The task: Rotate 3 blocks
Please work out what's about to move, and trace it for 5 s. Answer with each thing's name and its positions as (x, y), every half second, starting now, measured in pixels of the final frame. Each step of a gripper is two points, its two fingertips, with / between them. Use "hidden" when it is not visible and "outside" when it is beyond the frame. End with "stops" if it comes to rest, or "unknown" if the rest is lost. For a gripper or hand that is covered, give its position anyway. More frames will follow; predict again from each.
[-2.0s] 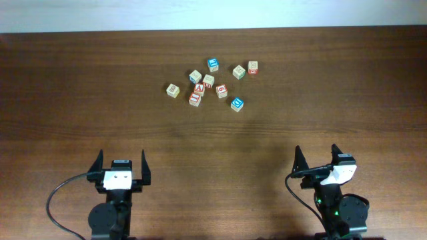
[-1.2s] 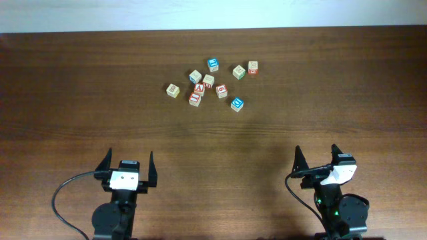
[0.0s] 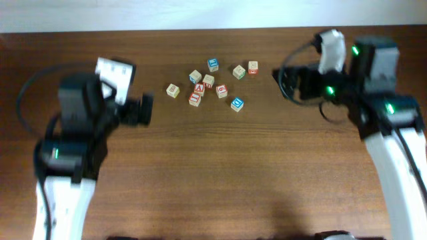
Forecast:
blue letter D block: (237, 105) (237, 105) (241, 117) (245, 128) (248, 138) stops
red number 6 block: (222, 91) (222, 91) (222, 91) (222, 91) (222, 91) (224, 99) (227, 129) (233, 138) stops
robot's left gripper: (107, 92)/(148, 101) (141, 78)/(172, 87) stops
robot's right gripper: (275, 79)/(306, 72) (229, 94)/(249, 98) (235, 103)/(244, 106) (243, 136)/(252, 135) (214, 75)/(230, 72) (220, 93)/(228, 91) (222, 135)/(229, 134) (227, 136)/(238, 134) (209, 81)/(225, 84) (191, 92)/(201, 95) (192, 97)/(198, 98)

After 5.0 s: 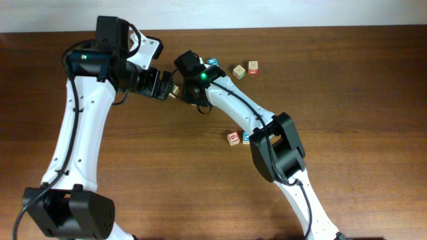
red number 6 block: (234, 139) (234, 139) (234, 139) (234, 139) hidden (236, 139) (240, 138) stops
red letter I block: hidden (218, 135) (222, 143) (222, 143) (222, 143) (225, 141) (230, 140) (234, 140) stops
robot's right gripper: (192, 97)/(198, 98) (213, 133)/(220, 132) (213, 136)/(225, 134) (216, 127)/(225, 125) (211, 145)/(211, 145) (217, 140)/(217, 140) (226, 136)/(227, 136) (242, 124)/(242, 124) (243, 130)/(243, 130) (246, 125)/(251, 125) (254, 126)/(255, 126)

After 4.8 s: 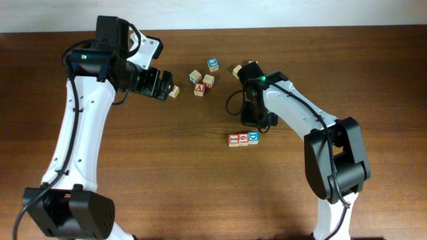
robot's left gripper: (142, 78)/(173, 87) (142, 78)/(173, 87) (142, 78)/(173, 87) (142, 78)/(173, 87) (142, 78)/(173, 87) (161, 85)/(176, 88) (221, 140)/(221, 140) (231, 142)/(231, 142) stops
robot's right gripper: (256, 124)/(256, 124) (254, 130)/(255, 130) (265, 128)/(267, 128) (260, 137)/(260, 137) (270, 130)/(270, 130) (302, 132)/(303, 132) (276, 130)/(276, 130) (262, 133)/(262, 134) (263, 144)/(263, 144) (260, 140)/(260, 140) (259, 143)/(259, 143)

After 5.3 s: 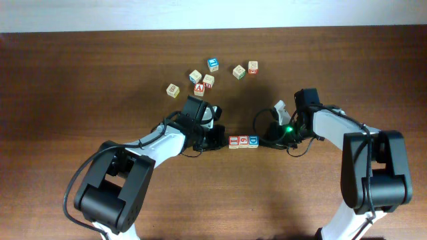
blue letter D block: (254, 141) (253, 141) (252, 141) (252, 140) (248, 138) (242, 136) (233, 134) (228, 131) stops
red number 6 block: (244, 141) (243, 141) (242, 141) (242, 140) (238, 139) (234, 138) (231, 137) (230, 135) stops
robot's left gripper: (229, 142)/(229, 142) (228, 142)/(228, 142) (228, 142)/(228, 142) (228, 142)/(228, 142) (226, 141)/(226, 141) (221, 142)/(221, 142) (220, 141)/(220, 141) (228, 144)/(228, 144) (203, 133)/(203, 133) (182, 119)/(182, 119) (127, 117)/(166, 116)
robot's right gripper: (260, 142)/(260, 142) (259, 142)/(259, 143) (258, 142)/(259, 142) (259, 142)/(259, 142) (256, 140)/(256, 140) (246, 136)/(246, 136) (229, 135)/(230, 135) (229, 130)/(229, 130) (233, 127)/(233, 127) (243, 117)/(246, 117) (322, 186)/(362, 167)

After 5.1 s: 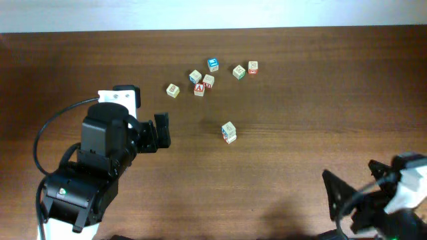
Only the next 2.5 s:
robot's left gripper: (127, 117)/(166, 116) (127, 117)/(166, 115) (127, 117)/(166, 115) (113, 144)/(149, 144) (118, 149)/(154, 153) (118, 149)/(154, 153)
robot's right gripper: (324, 176)/(366, 164) (290, 152)/(324, 145) stops

